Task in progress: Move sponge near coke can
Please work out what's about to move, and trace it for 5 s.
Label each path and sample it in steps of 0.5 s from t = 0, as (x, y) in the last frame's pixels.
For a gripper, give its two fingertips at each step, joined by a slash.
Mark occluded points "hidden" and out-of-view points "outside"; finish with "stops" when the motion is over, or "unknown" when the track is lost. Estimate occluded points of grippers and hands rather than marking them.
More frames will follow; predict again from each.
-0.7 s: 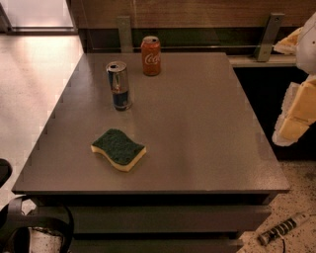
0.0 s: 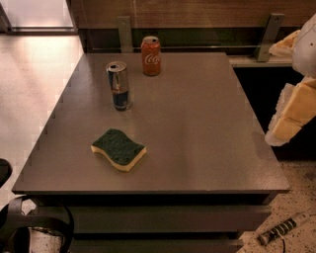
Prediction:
green and yellow sponge: (119, 150) (119, 150) (119, 150) (119, 150) (119, 150) (119, 150) (119, 150) (119, 150) (119, 150) (118, 151) (115, 155)
white gripper with yellow fingers: (270, 51)/(269, 140) (242, 64)/(237, 147) (214, 77)/(206, 154) (193, 87)/(183, 160) (187, 90)/(177, 161) (178, 96)/(167, 166) (161, 109)/(149, 176) (149, 113)/(136, 181) (137, 117)/(123, 186) (129, 127)/(118, 183) (121, 138)/(115, 176)

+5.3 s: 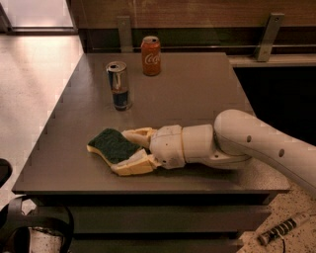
green and yellow sponge: (115, 149) (115, 148) (119, 143) (136, 121) (153, 100) (170, 87) (182, 83) (189, 77) (192, 72) (188, 75) (186, 76)
white gripper with yellow fingers: (122, 134)/(113, 168) (122, 134)/(113, 167) (127, 129)/(118, 161) (144, 110)/(135, 138) (161, 89)/(152, 115) (179, 78)/(169, 100) (192, 74)/(180, 94) (198, 69)/(188, 88) (202, 65)/(191, 82) (199, 68)/(187, 85) (197, 70)/(185, 85)

